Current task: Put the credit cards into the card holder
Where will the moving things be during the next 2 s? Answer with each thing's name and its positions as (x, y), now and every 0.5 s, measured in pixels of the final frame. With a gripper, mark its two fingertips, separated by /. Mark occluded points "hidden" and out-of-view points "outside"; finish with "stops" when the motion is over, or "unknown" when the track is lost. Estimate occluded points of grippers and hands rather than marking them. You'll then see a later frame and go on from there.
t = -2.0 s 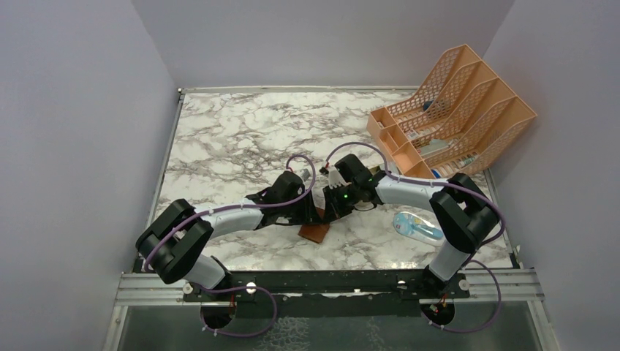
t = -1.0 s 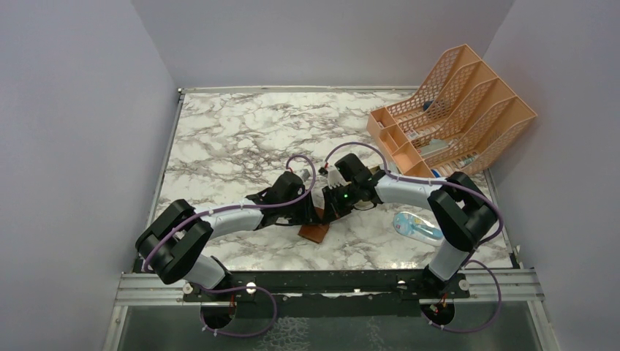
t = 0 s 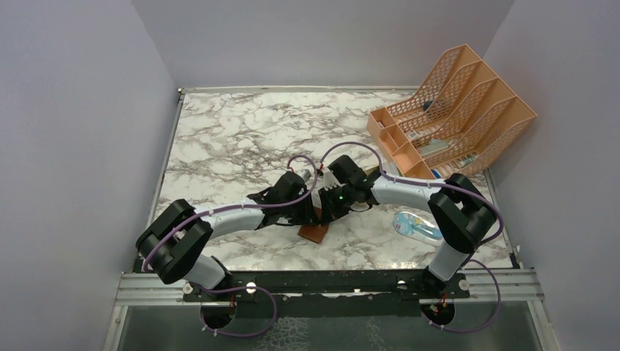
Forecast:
robot's left gripper: (316, 222)/(318, 222) (317, 222)/(319, 222) (310, 218)/(317, 218) (290, 169)/(317, 172) (274, 182)/(299, 186)
robot's right gripper: (321, 224)/(322, 223) (323, 224)/(323, 223) (322, 221)/(326, 219) (339, 182)/(361, 173) (358, 181)/(382, 179)

